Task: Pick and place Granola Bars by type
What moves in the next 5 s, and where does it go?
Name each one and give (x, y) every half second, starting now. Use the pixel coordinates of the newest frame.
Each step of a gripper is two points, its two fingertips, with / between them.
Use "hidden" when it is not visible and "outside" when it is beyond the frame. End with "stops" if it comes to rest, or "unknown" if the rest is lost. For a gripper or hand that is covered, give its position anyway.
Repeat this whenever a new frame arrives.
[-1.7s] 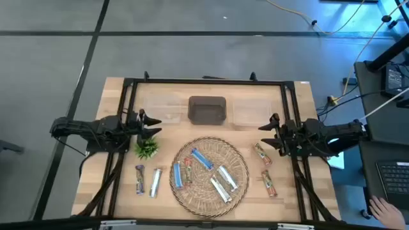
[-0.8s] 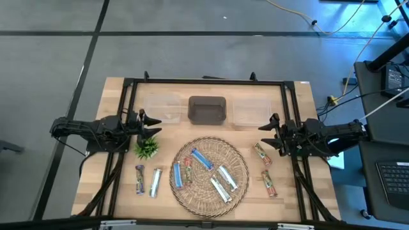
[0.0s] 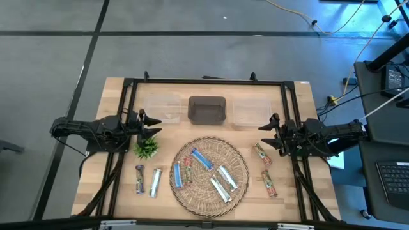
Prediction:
red and green granola bar: (263, 154) (263, 154) (263, 154) (263, 154) (263, 154) (263, 154) (262, 154) (262, 154) (256, 143) (253, 122) (252, 114)
robot's right gripper: (261, 139)/(258, 129) (260, 134)/(259, 124) (261, 119)/(263, 110) (254, 122)/(259, 115) (261, 143)/(268, 136) (257, 151)/(265, 145) (257, 155)/(263, 150) (259, 154)/(261, 151) (245, 145)/(248, 142) (246, 111)/(248, 107) (247, 109)/(249, 106)

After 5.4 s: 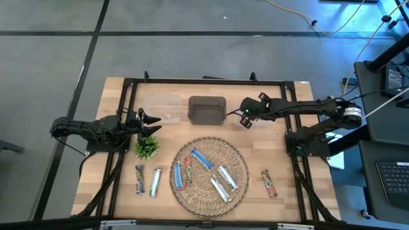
robot's left gripper: (161, 120)/(162, 126) (161, 119)/(162, 126) (161, 119)/(162, 125) (159, 115)/(159, 122) (166, 116)/(166, 123) (193, 133)/(192, 142) (200, 146)/(198, 154) (201, 145)/(199, 153) (206, 147)/(203, 156) (206, 146)/(203, 157) (205, 151)/(201, 160)
robot's right gripper: (247, 111)/(250, 108) (249, 114)/(251, 111) (248, 115)/(252, 110) (235, 108)/(240, 102) (225, 116)/(229, 110) (241, 118)/(245, 112) (244, 118)/(248, 112) stops

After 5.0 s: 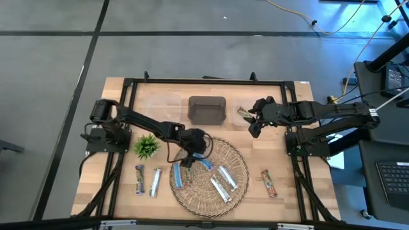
blue granola bar: (202, 159) (203, 159) (204, 157) (206, 138) (208, 119) (208, 113) (206, 116) stops
robot's left gripper: (205, 151)/(201, 160) (203, 153)/(200, 160) (202, 155)/(201, 158) (206, 140)/(206, 143) (206, 112)/(207, 115) (204, 113)/(205, 116) (204, 113)/(205, 116) (205, 109)/(207, 117) (194, 120)/(196, 129) (167, 156)/(169, 166) (150, 178)/(157, 186)

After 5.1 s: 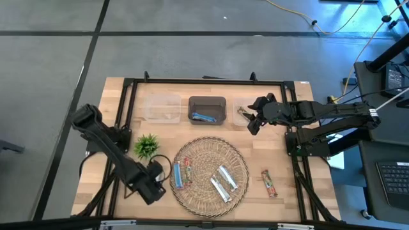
silver granola bar: (155, 183) (155, 183) (155, 183) (155, 183) hidden hidden hidden (165, 112) stops
robot's left gripper: (150, 179)/(158, 187) (151, 178)/(160, 182) (154, 182)/(160, 185) (156, 183)/(158, 184) (172, 148)/(174, 150) (162, 107)/(163, 109) (159, 103)/(161, 105) (165, 110)/(166, 112) (165, 111)/(166, 113) (163, 111)/(165, 115) (154, 109)/(160, 116)

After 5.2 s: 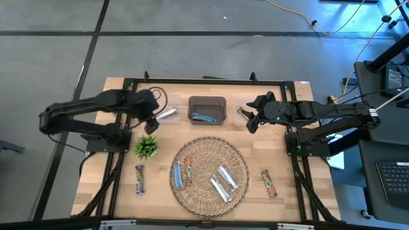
dark blue and brown granola bar: (140, 180) (140, 180) hidden hidden hidden hidden hidden hidden (170, 168) (184, 135) (198, 105)
robot's left gripper: (155, 117)/(159, 125) (157, 152)/(159, 161) (140, 175)/(148, 179) (138, 178)/(147, 181) (135, 175)/(145, 178) (137, 175)/(146, 178) (139, 176)/(146, 179) (147, 179)/(150, 181) (170, 170)/(172, 172) (183, 128)/(185, 132) (198, 97)/(199, 100)

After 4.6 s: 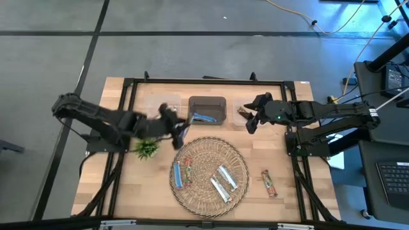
dark blue and brown granola bar: (187, 127) (201, 100) (203, 105) (206, 109) stops
red and green granola bar: (269, 183) (269, 183) (269, 183) (269, 183) (269, 183) (269, 183) (269, 183) (269, 183) (268, 182) (260, 174) hidden
robot's left gripper: (189, 120)/(190, 123) (202, 97)/(203, 100) (210, 104)/(211, 107) (208, 107)/(209, 110) (208, 106)/(209, 109) (207, 105)/(208, 110) (208, 104)/(210, 110) (210, 104)/(211, 111) (209, 103)/(211, 110) (204, 107)/(206, 113) (205, 120)/(206, 126)
robot's right gripper: (239, 112)/(244, 106) (239, 116)/(243, 110) (244, 122)/(249, 117) (248, 133)/(253, 130) (255, 152)/(261, 151) (265, 179)/(273, 176) (265, 180)/(272, 178) (264, 180)/(272, 177) (264, 180)/(270, 177) (261, 176)/(263, 174) (252, 138)/(254, 136)

